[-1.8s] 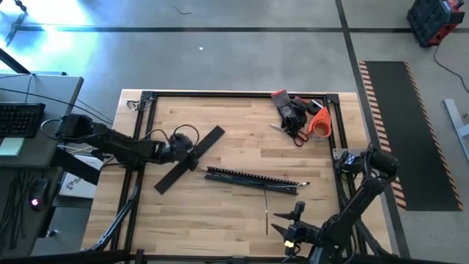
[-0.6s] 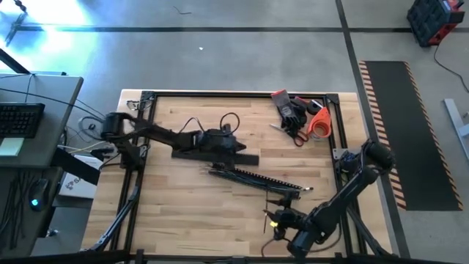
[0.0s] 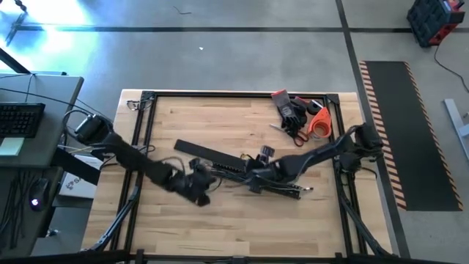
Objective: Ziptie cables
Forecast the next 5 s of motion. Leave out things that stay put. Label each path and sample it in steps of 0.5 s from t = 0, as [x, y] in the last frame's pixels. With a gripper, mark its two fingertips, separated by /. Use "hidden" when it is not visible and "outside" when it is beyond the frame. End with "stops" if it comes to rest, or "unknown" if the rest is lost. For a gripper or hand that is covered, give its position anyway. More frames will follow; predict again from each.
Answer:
flat black duct cover: [217, 157] [217, 157] [217, 157] [217, 157] [218, 156] [224, 154] [242, 148] [257, 154] [257, 168] [250, 179] [246, 186]
black zip tie: [244, 185] hidden hidden [250, 174] [250, 174] [253, 173] [262, 173] [270, 176] hidden hidden hidden
robot's left gripper: [217, 179]/[217, 179] [214, 197]/[214, 198] [211, 196]/[211, 196] [204, 185]/[204, 185] [204, 181]/[204, 182] [205, 181]/[205, 181] [204, 178]/[204, 178] [201, 171]/[201, 171] [198, 179]/[198, 179] [201, 161]/[201, 161] [206, 172]/[206, 172]
robot's right gripper: [249, 171]/[251, 163] [235, 189]/[235, 182] [219, 163]/[219, 154] [215, 164]/[214, 148] [219, 163]/[221, 151] [225, 160]/[227, 152] [239, 150]/[242, 141] [260, 153]/[264, 144] [258, 184]/[262, 173] [243, 191]/[246, 181] [243, 191]/[245, 181]

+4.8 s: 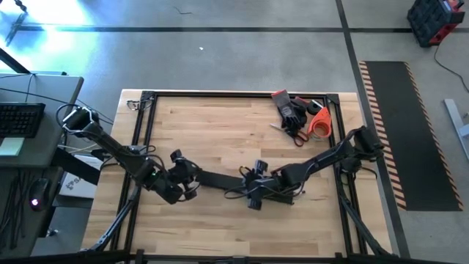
robot's left gripper: [202, 169]/[202, 169] [209, 175]/[209, 175] [208, 176]/[208, 176] [210, 173]/[210, 173] [211, 173]/[211, 173] [214, 174]/[214, 174] [214, 175]/[214, 175] [218, 176]/[218, 176] [225, 174]/[224, 182] [227, 177]/[226, 183] [231, 178]/[230, 183]

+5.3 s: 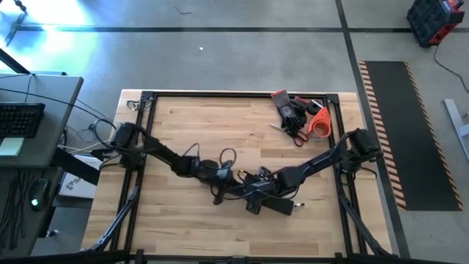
robot's left gripper: [242, 187]/[242, 190] [243, 190]/[243, 192] [243, 190]/[243, 192] [243, 191]/[243, 193] [258, 197]/[257, 199] [261, 200]/[261, 201] [260, 200]/[260, 201] [261, 199]/[260, 201] [261, 199]/[260, 201] [261, 197]/[261, 199] [255, 200]/[255, 200]
robot's right gripper: [246, 196]/[249, 187] [245, 200]/[248, 184] [267, 206]/[273, 186] [267, 210]/[272, 193] [267, 207]/[269, 198] [266, 207]/[268, 197] [272, 210]/[273, 198] [270, 210]/[271, 209] [267, 209]/[267, 208] [269, 211]/[269, 211] [273, 205]/[273, 205]

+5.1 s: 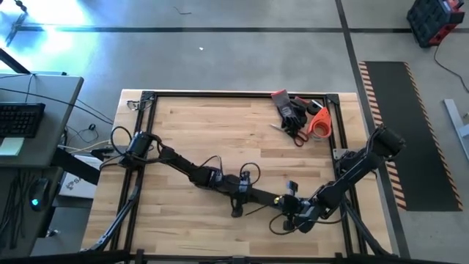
flat black duct cover: [243, 193] [245, 185] [247, 184] [247, 178] [244, 176] [242, 173] [239, 171] [238, 157] [233, 150] stops
black slotted cable duct with wires: [243, 194] [245, 186] [247, 186] [247, 180] [244, 178] [242, 175] [239, 173] [238, 158] [233, 152] stops
black zip tie: [256, 210] [257, 199] [258, 199] [256, 193] [255, 190] [255, 187] [255, 184] [254, 169] [244, 163] stops
robot's left gripper: [255, 199]/[255, 199] [238, 182]/[238, 182] [213, 175]/[213, 175] [210, 169]/[210, 169] [214, 168]/[214, 168] [214, 164]/[214, 164] [218, 165]/[218, 165] [216, 155]/[216, 155] [214, 141]/[214, 141] [211, 155]/[211, 155] [205, 154]/[205, 154]
robot's right gripper: [273, 204]/[274, 203] [274, 194]/[274, 193] [274, 192]/[274, 191] [271, 185]/[271, 185] [269, 176]/[270, 175] [272, 174]/[272, 173] [268, 172]/[269, 171] [267, 155]/[268, 154] [263, 150]/[263, 150] [288, 153]/[288, 153] [299, 158]/[299, 157]

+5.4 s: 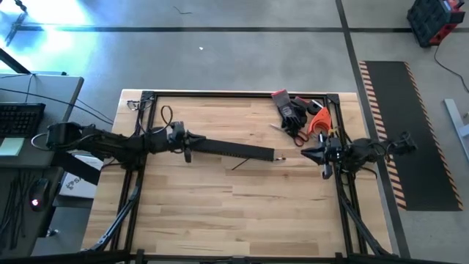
robot's left gripper: [206, 139]/[206, 139] [204, 137]/[204, 137] [191, 137]/[191, 137] [191, 146]/[191, 146] [191, 146]/[191, 146] [190, 145]/[190, 145] [180, 130]/[180, 130] [180, 130]/[180, 130] [180, 130]/[180, 130] [182, 133]/[182, 133] [185, 149]/[185, 149]
robot's right gripper: [301, 152]/[301, 152] [298, 145]/[298, 144] [295, 143]/[295, 143] [296, 152]/[295, 151] [295, 135]/[295, 134] [296, 152]/[296, 151] [297, 159]/[297, 159] stops

